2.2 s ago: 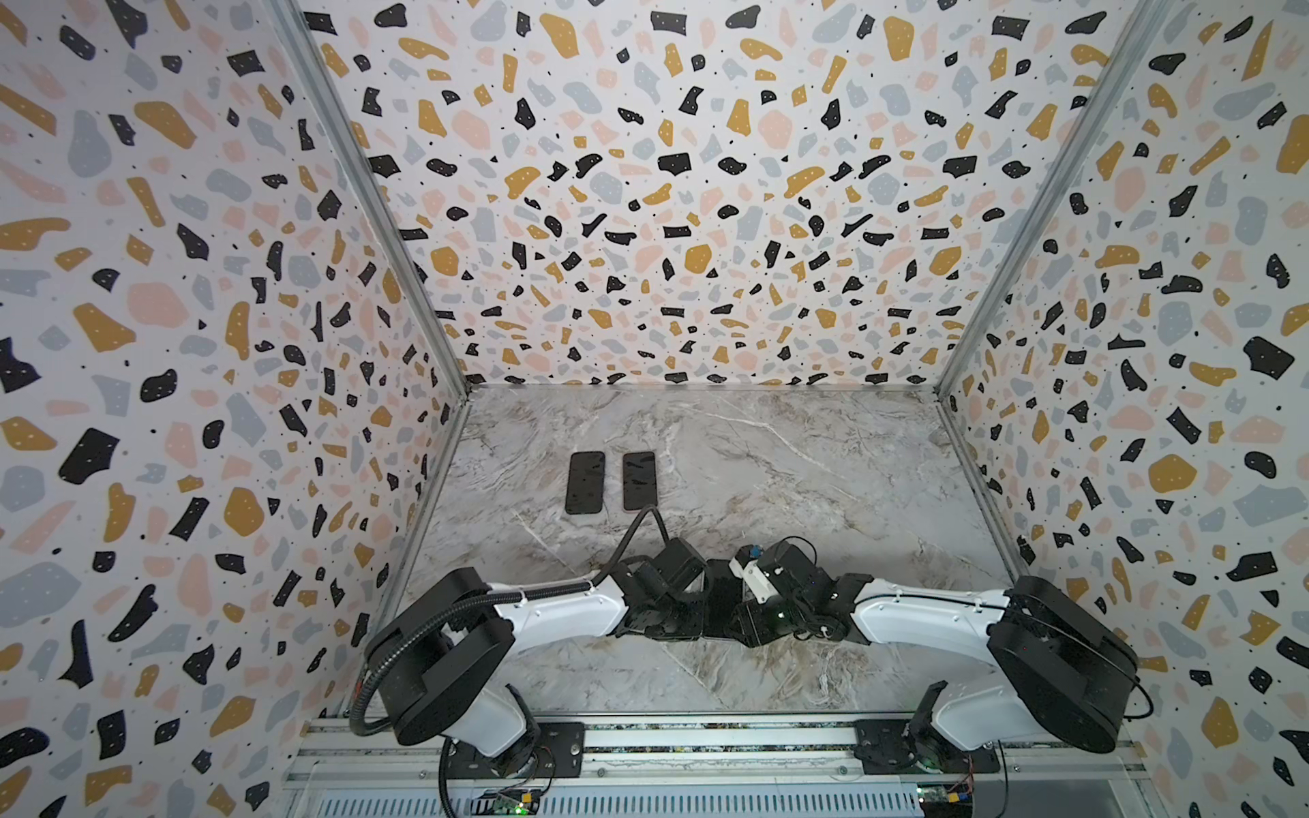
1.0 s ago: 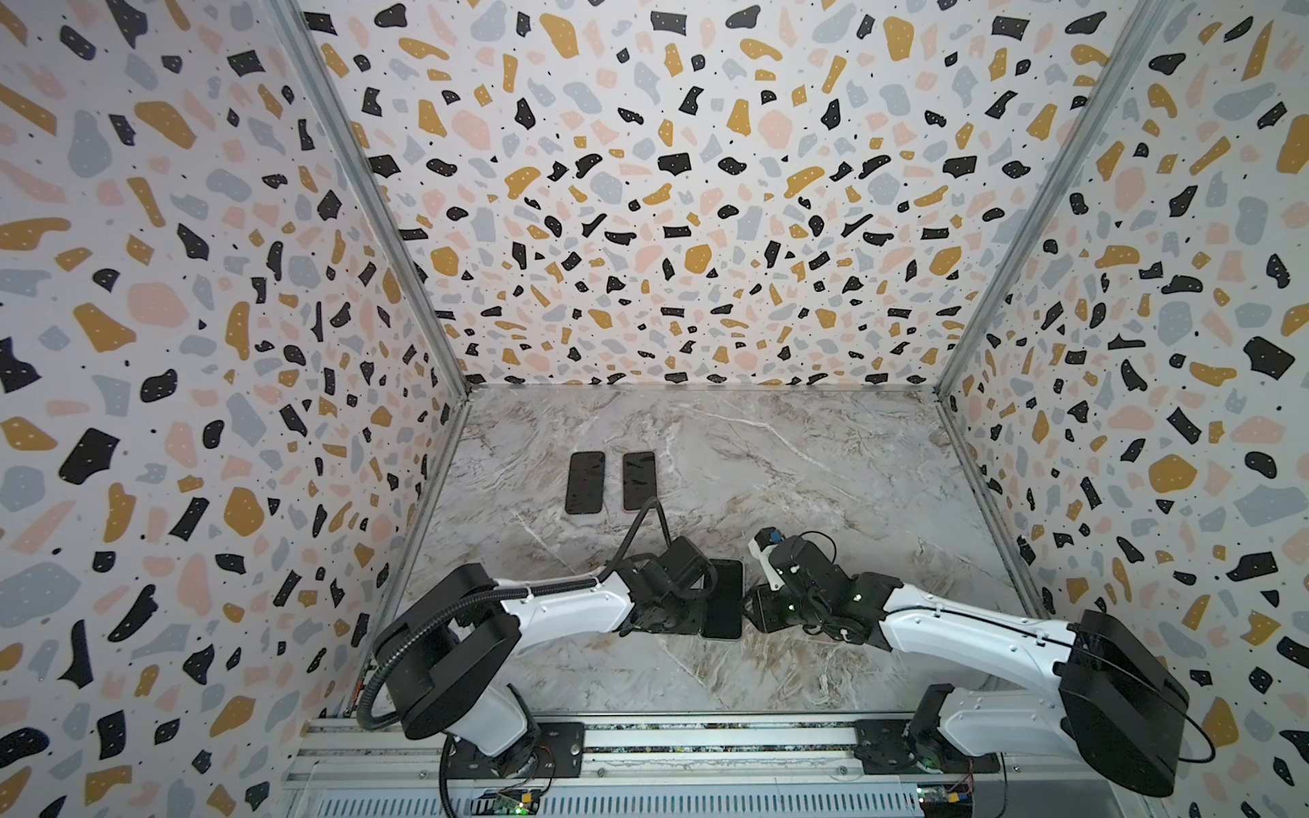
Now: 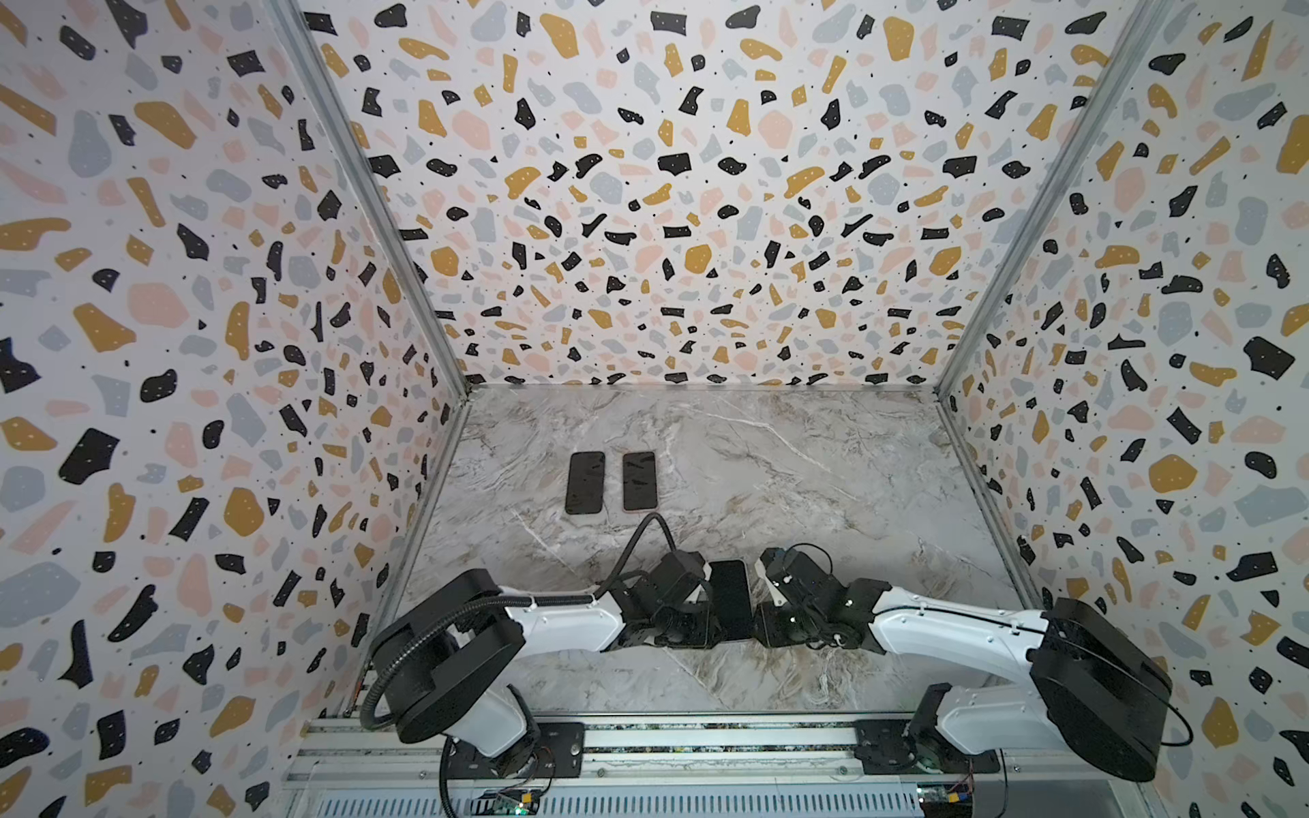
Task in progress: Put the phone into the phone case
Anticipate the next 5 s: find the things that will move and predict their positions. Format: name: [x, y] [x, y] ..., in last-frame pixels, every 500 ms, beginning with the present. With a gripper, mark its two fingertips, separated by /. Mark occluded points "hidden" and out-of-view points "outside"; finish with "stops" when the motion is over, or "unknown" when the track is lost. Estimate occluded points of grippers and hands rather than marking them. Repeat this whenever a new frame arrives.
left gripper: [716, 638]/[716, 622] [716, 638]/[716, 622] [716, 638]/[716, 622] [716, 638]/[716, 622] [731, 651]/[731, 635] [712, 646]/[712, 629] [703, 619]/[703, 603] [709, 611]/[709, 594] [717, 613]/[717, 597] stops
right gripper: [757, 636]/[755, 618] [757, 638]/[753, 620] [757, 636]/[753, 618] [753, 629]/[751, 611] [738, 616]/[734, 600] [748, 622]/[744, 604] [752, 622]/[748, 604] [755, 618]/[751, 601] stops

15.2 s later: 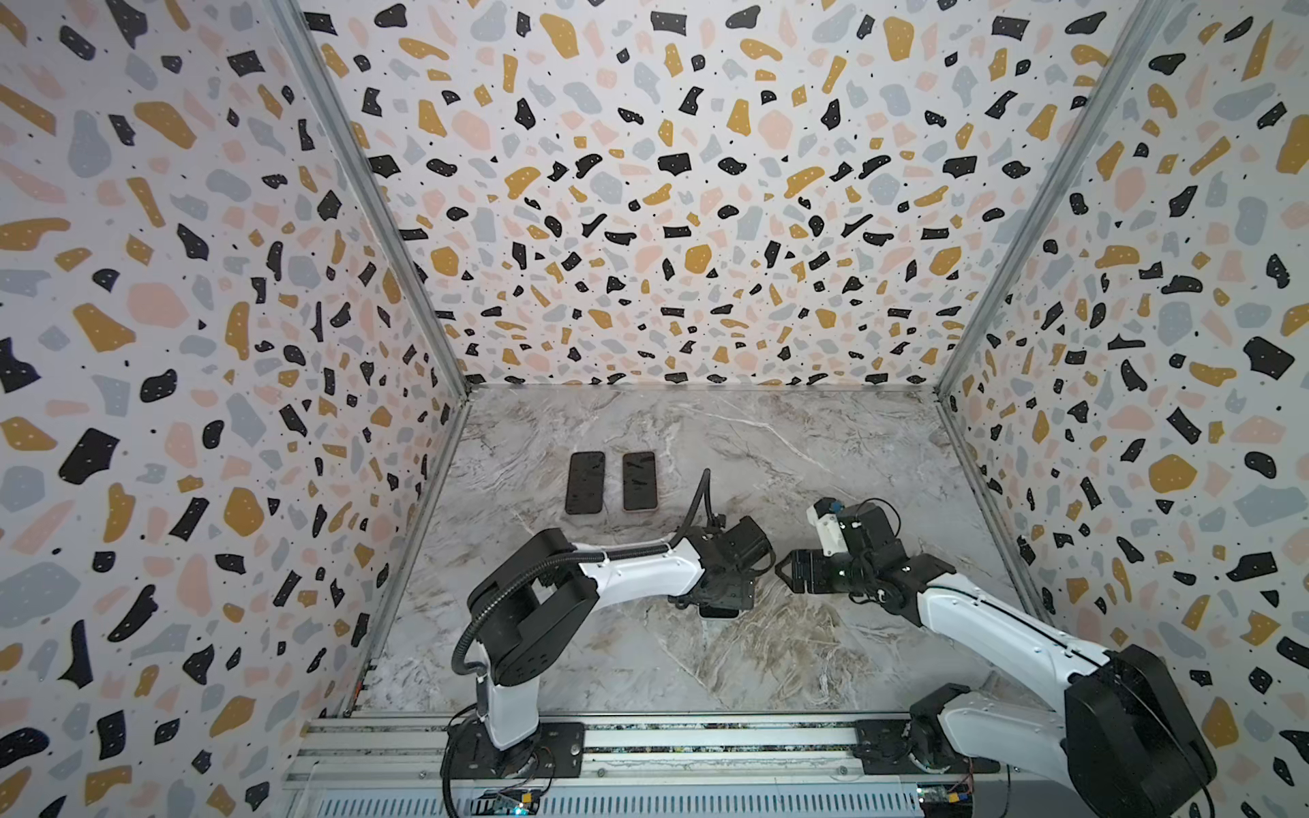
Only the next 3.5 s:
black phone: [718, 579] [718, 579] [710, 546] [703, 513] [695, 481] stops
black phone case: [718, 579] [718, 579] [710, 546] [703, 513] [695, 481] stops
left gripper: [742, 603]/[697, 601] [742, 605]/[693, 603] [733, 565]/[688, 564] [723, 525]/[682, 524] [714, 485]/[677, 485] [629, 504]/[577, 507] [564, 516]/[490, 528] [567, 517]/[493, 530]
right gripper: [783, 585]/[777, 564] [783, 587]/[777, 569] [784, 578]/[777, 560] [785, 569]/[777, 551] [785, 560]/[777, 542] [828, 528]/[857, 511] [852, 508]/[931, 517] [851, 505]/[931, 517]

